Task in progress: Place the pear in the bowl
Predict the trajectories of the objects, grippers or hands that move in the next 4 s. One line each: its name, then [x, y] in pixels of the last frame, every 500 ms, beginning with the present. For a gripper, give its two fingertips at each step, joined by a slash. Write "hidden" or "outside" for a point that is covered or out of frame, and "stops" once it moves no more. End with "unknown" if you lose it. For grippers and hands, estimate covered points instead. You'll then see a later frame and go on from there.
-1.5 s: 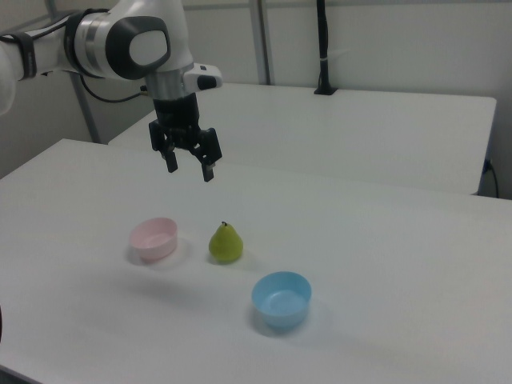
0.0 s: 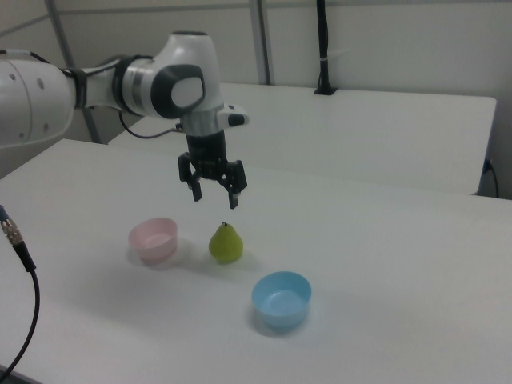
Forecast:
green pear: [226, 244] [226, 244] [226, 243] [208, 227] [174, 200] [154, 204] [151, 228] [155, 231] [156, 232]
gripper: [234, 208]/[201, 201] [239, 232]/[206, 227] [241, 245]/[214, 242] [239, 231]/[213, 227] [198, 191]/[172, 188] [164, 201]/[139, 198] [164, 231]/[139, 230] [167, 214]/[137, 212] [195, 173]/[163, 166]

